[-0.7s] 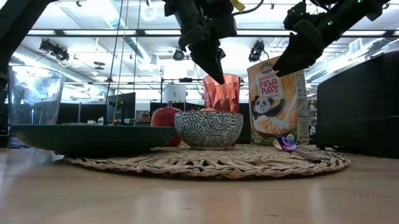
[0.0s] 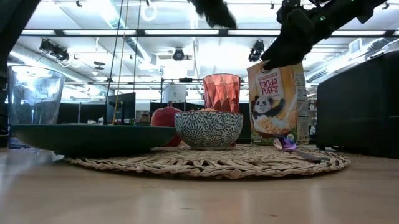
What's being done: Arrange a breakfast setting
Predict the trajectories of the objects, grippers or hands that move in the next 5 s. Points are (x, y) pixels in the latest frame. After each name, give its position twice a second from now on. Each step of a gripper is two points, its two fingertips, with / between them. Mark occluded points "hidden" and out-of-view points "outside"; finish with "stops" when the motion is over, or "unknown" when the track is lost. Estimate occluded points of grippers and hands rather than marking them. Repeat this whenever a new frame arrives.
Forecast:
robot's left gripper: (234, 28)/(232, 23) (189, 13)/(188, 10) (132, 9)/(130, 6) (108, 21)/(106, 19) (99, 33)/(97, 31) (98, 37)/(96, 34) (99, 42)/(97, 40) stops
robot's right gripper: (262, 59)/(265, 68) (248, 21)/(244, 36) (260, 24)/(257, 32) (286, 28)/(285, 30) (305, 30)/(305, 31) (322, 29)/(322, 29) (317, 41)/(316, 41) (315, 49)/(314, 50) (310, 54)/(309, 55) stops

